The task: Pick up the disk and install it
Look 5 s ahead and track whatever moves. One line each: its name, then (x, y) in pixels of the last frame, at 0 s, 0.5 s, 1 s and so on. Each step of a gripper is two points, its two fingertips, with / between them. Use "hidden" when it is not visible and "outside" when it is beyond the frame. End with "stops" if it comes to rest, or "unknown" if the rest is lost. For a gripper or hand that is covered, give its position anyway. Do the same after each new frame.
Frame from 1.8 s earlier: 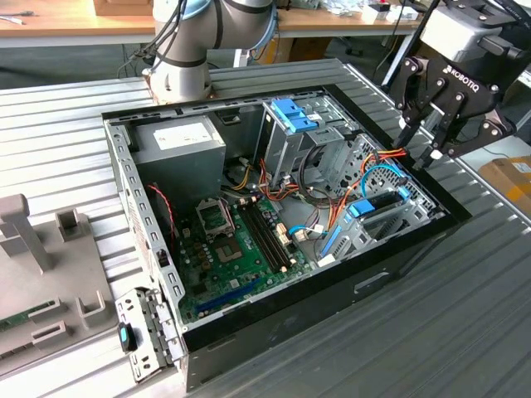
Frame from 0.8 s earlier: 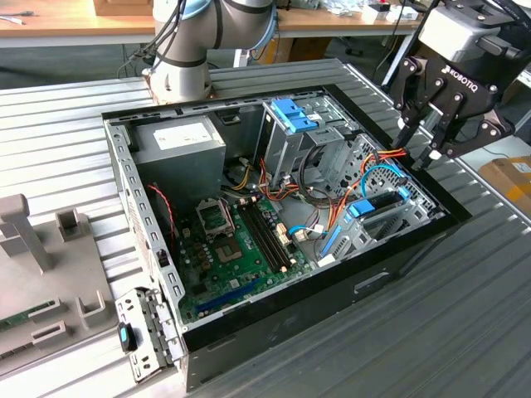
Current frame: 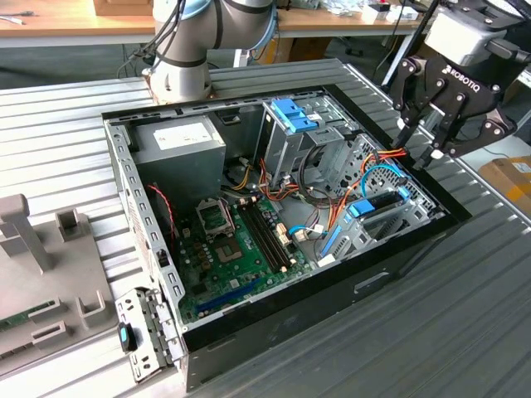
gripper: (402, 146)/(423, 163) (402, 144)/(425, 160) (403, 138)/(426, 153) (402, 137)/(425, 152) (407, 138)/(430, 152) (417, 140)/(439, 153) (414, 146)/(435, 158) (414, 146)/(436, 158) (416, 147)/(438, 157) (413, 149)/(435, 158) (410, 151)/(431, 159)

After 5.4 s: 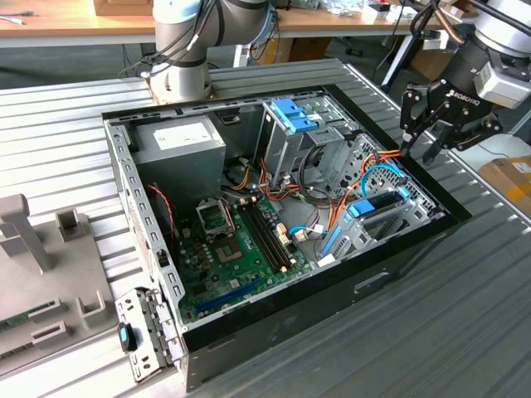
gripper: (406, 150)/(428, 158) (407, 150)/(428, 157) (401, 148)/(422, 154) (404, 148)/(424, 154) (404, 149)/(422, 154) (404, 150)/(419, 155) (403, 150)/(419, 154) (404, 149)/(419, 154) (410, 151)/(412, 152) stops

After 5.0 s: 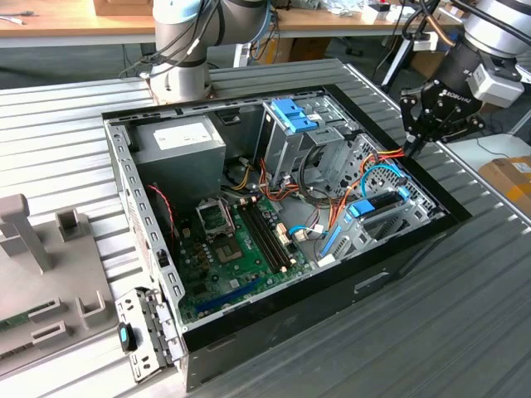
black SATA power connector: (407, 152) (406, 152) (404, 153) (402, 153) (399, 154) (397, 155) (394, 155) (392, 157) (389, 159) (386, 161) (383, 163)
gripper: (409, 150)/(414, 152) (409, 151)/(414, 152) (406, 152)/(415, 154) (409, 153)/(413, 153) (409, 153)/(412, 153) (406, 154)/(409, 154) (397, 156)/(401, 157) (391, 160)/(395, 160) (392, 161)/(396, 162) (391, 162)/(395, 163) (387, 164)/(391, 165)

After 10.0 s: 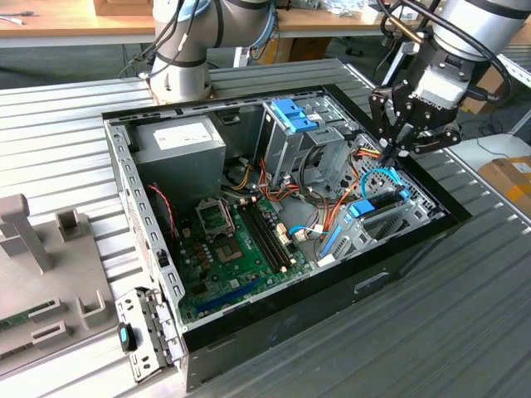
black SATA power connector: (384, 158) (386, 159) (388, 160) (389, 161) (391, 162) (390, 166) (390, 170) (390, 174) (389, 178) stops
blue SATA data cable: (378, 177) (378, 177) (378, 177) (378, 177) (378, 178) (378, 180) (377, 182) (376, 184) stops
gripper: (386, 158)/(390, 160) (389, 157)/(393, 159) (391, 157)/(395, 159) (392, 158)/(396, 161) (397, 163)/(401, 166) (400, 168)/(404, 170) (397, 173)/(401, 176) (394, 177)/(398, 179) (391, 180)/(395, 183) stops

